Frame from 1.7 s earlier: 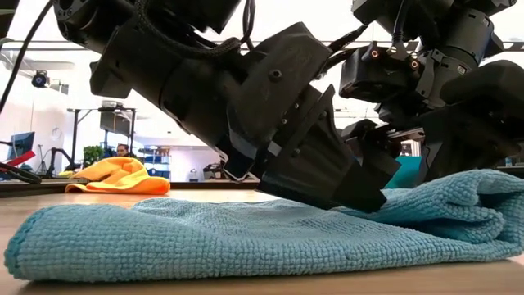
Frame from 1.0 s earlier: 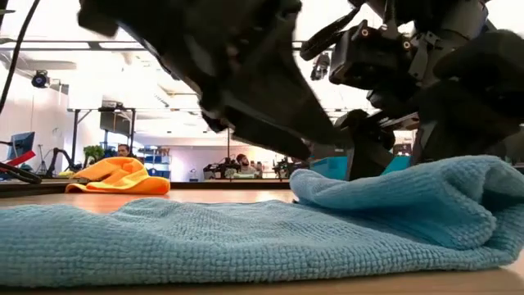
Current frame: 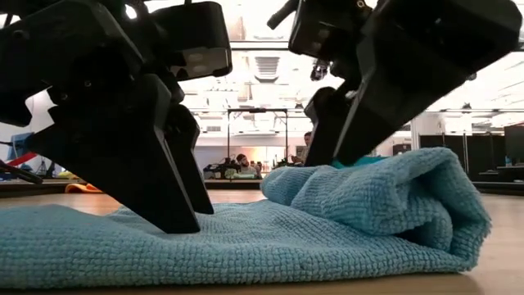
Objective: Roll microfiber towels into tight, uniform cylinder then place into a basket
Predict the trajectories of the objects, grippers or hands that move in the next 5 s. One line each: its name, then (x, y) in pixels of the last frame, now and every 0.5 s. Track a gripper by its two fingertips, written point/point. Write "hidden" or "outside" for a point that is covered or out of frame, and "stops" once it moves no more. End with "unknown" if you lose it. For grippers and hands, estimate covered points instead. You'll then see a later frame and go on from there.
blue microfiber towel: (258, 227) (249, 228) (246, 234) (246, 234) (246, 235) (246, 236) (244, 238) (242, 241) (245, 242) (251, 243) (254, 241)
robot's left gripper: (204, 212)/(189, 229) (203, 214)/(184, 232) (171, 203)/(151, 187) (274, 156)/(289, 147) (281, 176)/(312, 166) (276, 177)/(321, 163) (281, 222)/(326, 229) (272, 234)/(307, 256) (277, 228)/(314, 247) (291, 170)/(332, 146) (214, 105)/(215, 47)
robot's right gripper: (339, 164)/(306, 179) (290, 194)/(270, 199) (294, 237)/(276, 225) (300, 235)/(282, 224) (298, 230)/(282, 220) (296, 228)/(282, 219) (295, 215)/(282, 211) (385, 177)/(331, 176) (366, 242)/(314, 226) (366, 242)/(315, 227) (360, 237)/(309, 226)

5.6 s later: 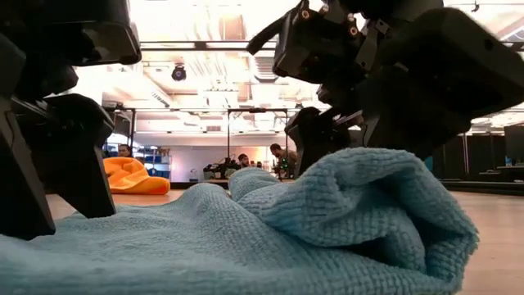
blue microfiber towel: (258, 238) (248, 232) (237, 225) (217, 225) (183, 219) (164, 218) (156, 217) (179, 223) (242, 231) (394, 214) (395, 212)
robot's left gripper: (105, 219)/(43, 234) (70, 217)/outside (89, 211)/(5, 203) (89, 215)/(8, 209) (87, 217)/(2, 215) (173, 140)/(140, 101) (190, 189)/(171, 185) (182, 221)/(161, 244) (250, 196)/(254, 210) (326, 218)/(352, 240) (324, 220)/(347, 242)
robot's right gripper: (343, 214)/(295, 211) (307, 180)/(274, 190) (272, 148)/(249, 169) (213, 162)/(205, 178) (159, 176)/(165, 189) (152, 236)/(160, 225) (144, 228)/(159, 223) (155, 123)/(162, 158) (276, 264)/(249, 240) (411, 190)/(354, 192) (445, 219)/(368, 218)

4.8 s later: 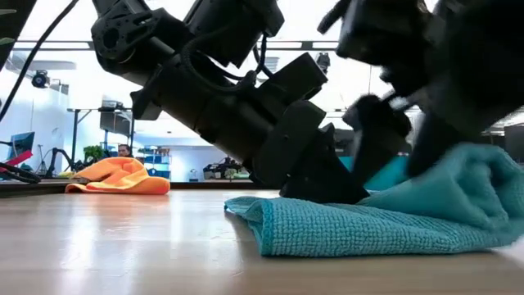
blue microfiber towel: (397, 211) (391, 215) (379, 211) (382, 211) (378, 211) (345, 210) (261, 210) (193, 208) (185, 198) (176, 199) (185, 199)
robot's left gripper: (325, 217)/(350, 238) (324, 221)/(347, 243) (324, 189)/(347, 201) (311, 158)/(332, 158) (259, 182)/(268, 174) (254, 213)/(260, 218) (232, 207)/(230, 210) (207, 196)/(192, 198) (189, 147)/(169, 131) (166, 215)/(127, 224) (194, 152)/(184, 141)
robot's right gripper: (409, 174)/(353, 187) (451, 190)/(374, 199) (463, 166)/(399, 179) (437, 174)/(385, 183) (421, 230)/(369, 216) (383, 209)/(345, 203) (311, 175)/(287, 178) (229, 198)/(227, 192) (224, 211)/(235, 207) (208, 194)/(229, 198) (226, 211)/(236, 206)

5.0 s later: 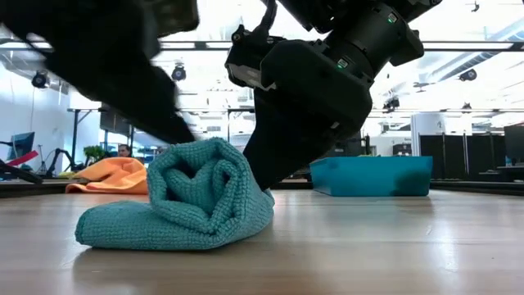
blue microfiber towel: (185, 199) (180, 195) (170, 197) (160, 199) (154, 200) (149, 199) (148, 199) (146, 190) (143, 180) (127, 190) (128, 191)
robot's left gripper: (194, 152)/(184, 141) (222, 201)/(212, 218) (216, 196)/(200, 211) (213, 194)/(194, 207) (202, 143)/(184, 130) (192, 154)/(163, 134) (156, 150)/(102, 111) (151, 210)/(97, 217) (167, 220)/(115, 233) (146, 212)/(78, 229) (154, 207)/(90, 223)
robot's right gripper: (226, 211)/(236, 206) (228, 199)/(236, 199) (272, 136)/(271, 154) (268, 237)/(274, 222) (251, 226)/(269, 217) (244, 221)/(267, 215) (244, 221)/(268, 216) (244, 221)/(267, 216) (207, 171)/(237, 180) (197, 156)/(227, 167) (177, 166)/(209, 172)

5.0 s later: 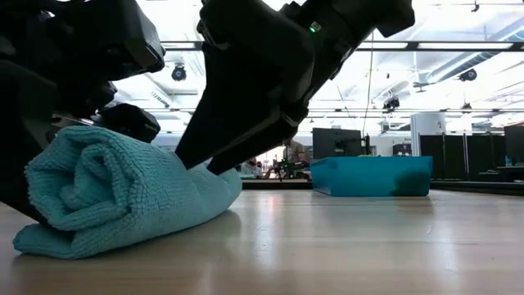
blue microfiber towel: (128, 191) (133, 187) (130, 188) (119, 192) (123, 193) (141, 196) (135, 218) (153, 214) (174, 206) (178, 208) (178, 209)
robot's left gripper: (154, 207)/(90, 223) (167, 203)/(114, 214) (148, 188)/(89, 192) (185, 145)/(166, 128) (176, 185)/(148, 180) (160, 225)/(130, 241) (158, 230)/(128, 248) (171, 210)/(144, 218) (183, 201)/(165, 204) (179, 204)/(160, 196) (188, 196)/(174, 183)
robot's right gripper: (177, 166)/(209, 172) (147, 180)/(185, 185) (148, 232)/(185, 221) (140, 226)/(177, 216) (143, 228)/(180, 218) (168, 197)/(191, 192) (106, 164)/(161, 184) (137, 162)/(181, 179) outside/(250, 33) (270, 6)/(345, 91) (234, 91)/(299, 136)

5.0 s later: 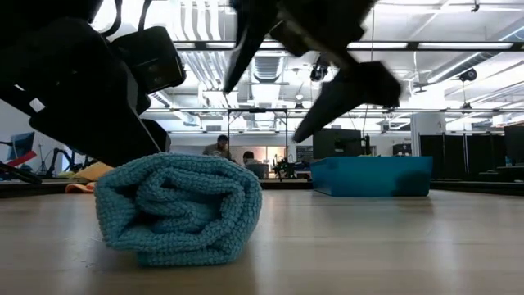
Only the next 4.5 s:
robot's left gripper: (188, 196)/(174, 183) (194, 173)/(175, 156) (150, 117)/(125, 85) (141, 72)/(138, 42) (130, 95)/(126, 72) (127, 98)/(114, 77) (126, 103)/(112, 85) (126, 117)/(112, 106) (129, 116)/(116, 103) (137, 106)/(129, 94)
robot's right gripper: (234, 91)/(299, 136) (165, 90)/(240, 140) (181, 54)/(260, 115) (154, 50)/(231, 90) (149, 89)/(228, 122) (148, 88)/(219, 114) (163, 146)/(250, 166) (150, 208)/(252, 225) (165, 212)/(245, 225) (194, 229)/(258, 239)

